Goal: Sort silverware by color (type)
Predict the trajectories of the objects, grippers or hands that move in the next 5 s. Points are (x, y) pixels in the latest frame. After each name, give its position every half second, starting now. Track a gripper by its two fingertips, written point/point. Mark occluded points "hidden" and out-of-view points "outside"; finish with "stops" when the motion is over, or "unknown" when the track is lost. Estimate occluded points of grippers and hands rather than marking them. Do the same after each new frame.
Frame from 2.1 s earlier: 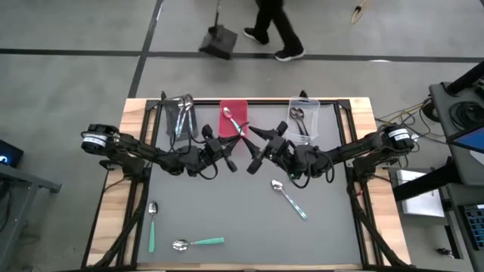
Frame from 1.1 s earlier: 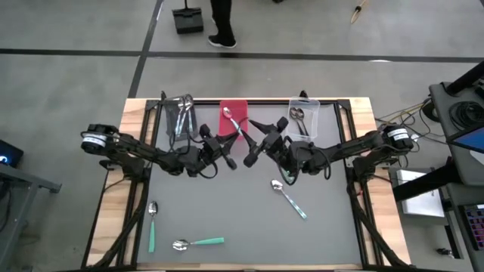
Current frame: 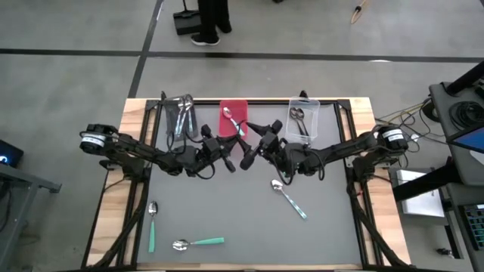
black spoon: (237, 133) (237, 133) (237, 134) (237, 134) (248, 129) (276, 111) (296, 107) (304, 114) (310, 119) (307, 119) (305, 119)
robot's left gripper: (240, 135)/(240, 135) (240, 135)/(240, 135) (240, 135)/(240, 135) (240, 135)/(240, 135) (239, 134)/(241, 136) (235, 130)/(239, 135) (217, 117)/(221, 122) (206, 112)/(210, 116) stops
robot's right gripper: (236, 133)/(246, 123) (236, 126)/(245, 117) (233, 124)/(240, 117) (235, 123)/(235, 123) (244, 118)/(244, 118) (267, 101)/(267, 101) (286, 102)/(286, 101) (304, 112)/(304, 112) (307, 118)/(307, 118) (301, 117)/(301, 117) (299, 117)/(299, 117)

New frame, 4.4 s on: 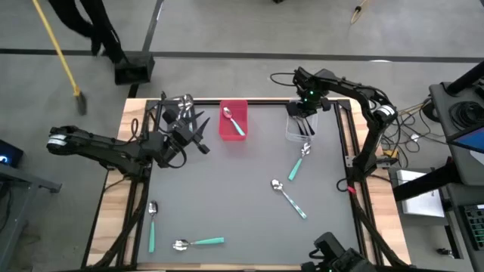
black spoon: (307, 119) (305, 119) (303, 120) (301, 120) stops
robot's left gripper: (205, 112)/(209, 117) (205, 111)/(209, 116) (205, 111)/(209, 116) (205, 111)/(209, 116) (205, 113)/(210, 118) (214, 138)/(217, 143) (210, 150)/(212, 155) (210, 145)/(213, 149) (212, 145)/(214, 150) (213, 144)/(215, 149) (217, 142)/(219, 147)
robot's right gripper: (302, 117)/(303, 117) (299, 117)/(299, 117) (297, 117)/(297, 117) (295, 117)/(299, 116) (292, 110)/(297, 108) (280, 131)/(283, 128) (272, 159)/(275, 155) (278, 187)/(283, 181) (287, 199)/(291, 193) (286, 199)/(288, 195) (283, 194)/(283, 194)

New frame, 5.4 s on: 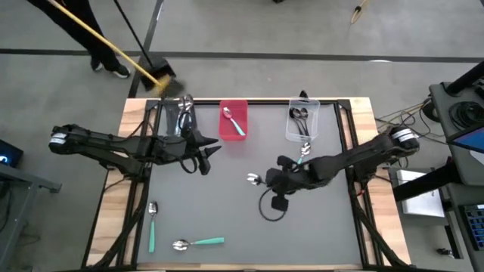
silver spoon: (269, 184) (265, 171) (264, 164) (264, 162) (264, 161) (262, 160) (263, 160) (263, 159) (262, 157) (256, 152) (240, 140)
robot's left gripper: (218, 141)/(221, 146) (220, 140)/(223, 144) (228, 145)/(230, 150) (241, 148)/(243, 153) (260, 156)/(262, 162) (260, 158)/(261, 163) (261, 159)/(263, 164) (263, 156)/(265, 165) (263, 157)/(263, 157) (263, 156)/(263, 157) (242, 143)/(242, 143)
robot's right gripper: (268, 186)/(268, 185) (256, 171)/(256, 171) (258, 164)/(258, 164) (264, 161)/(264, 161) (264, 161)/(263, 160) (263, 158)/(263, 158) (263, 159)/(263, 158) (263, 159)/(263, 158) (262, 157)/(262, 156) (261, 158)/(260, 152) (261, 144)/(261, 135)

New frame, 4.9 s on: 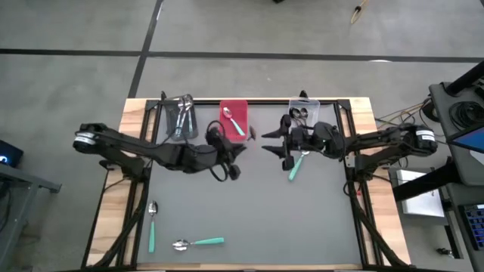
silver spoon: (244, 144) (215, 112) (191, 99) (189, 102) (188, 105) (186, 109) (186, 111) stops
robot's left gripper: (246, 146)/(246, 146) (215, 118)/(215, 118) (190, 106)/(191, 107) (179, 107)/(179, 108) (181, 107)/(181, 107) (182, 107)/(182, 108) (182, 112)/(182, 112) stops

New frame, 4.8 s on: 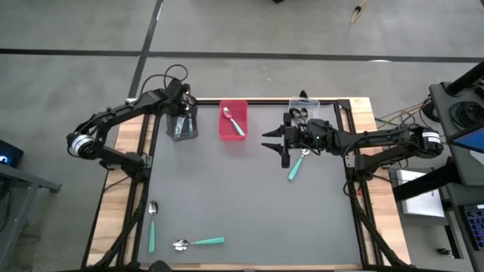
robot's left gripper: (182, 111)/(183, 111) (184, 114)/(184, 114) (184, 118)/(185, 118) (183, 121)/(184, 121) (182, 121)/(184, 122) (182, 121)/(184, 122) (181, 122)/(185, 123) (195, 124)/(199, 126) (205, 133)/(208, 137) (208, 128)/(211, 133) (207, 126)/(209, 131)
robot's right gripper: (261, 143)/(261, 136) (261, 143)/(261, 136) (261, 143)/(261, 136) (261, 143)/(261, 136) (261, 143)/(261, 136) (261, 143)/(261, 136) (261, 143)/(262, 136) (260, 142)/(261, 136) (261, 154)/(262, 150) (263, 156)/(267, 153) (277, 162)/(282, 159)

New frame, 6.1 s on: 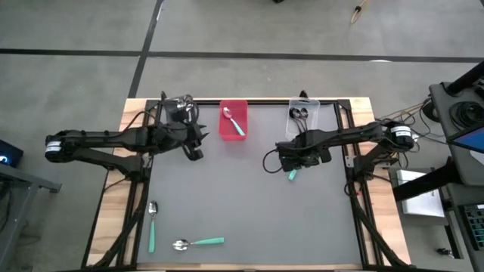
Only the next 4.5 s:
green-handled spoon: (299, 162) (299, 162) (299, 162) (297, 165) (289, 172) (278, 173) (258, 148) (255, 124) (258, 108) (259, 98)
robot's right gripper: (300, 166)/(306, 165) (297, 163)/(304, 162) (296, 164)/(302, 163) (296, 169)/(299, 169) (296, 178)/(297, 178) (278, 178)/(280, 177) (257, 149)/(258, 149) (253, 125)/(254, 124) (247, 107)/(248, 107) (236, 101)/(237, 100)

